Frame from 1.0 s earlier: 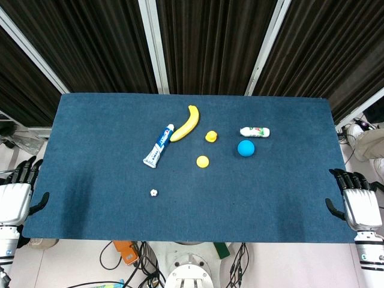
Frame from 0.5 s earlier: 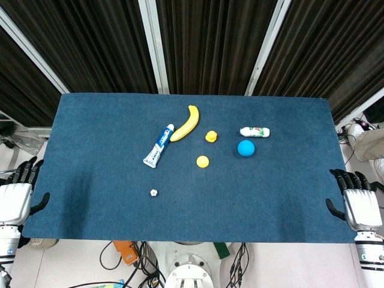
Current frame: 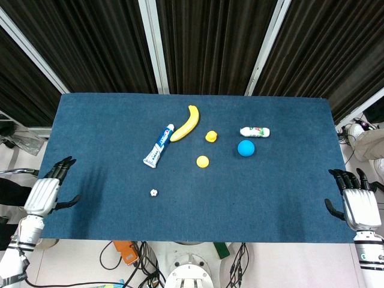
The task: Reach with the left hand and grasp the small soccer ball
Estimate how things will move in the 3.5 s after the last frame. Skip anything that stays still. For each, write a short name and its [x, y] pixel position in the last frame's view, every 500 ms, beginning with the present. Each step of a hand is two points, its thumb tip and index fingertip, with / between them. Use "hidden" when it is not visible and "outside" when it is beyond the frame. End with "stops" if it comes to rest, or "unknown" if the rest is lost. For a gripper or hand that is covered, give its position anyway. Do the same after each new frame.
left robot hand: [79, 196]/[76, 160] [110, 196]/[112, 163] [130, 201]/[133, 173] [144, 205]/[147, 182] [152, 203]/[154, 187] [155, 200]/[156, 188] stops

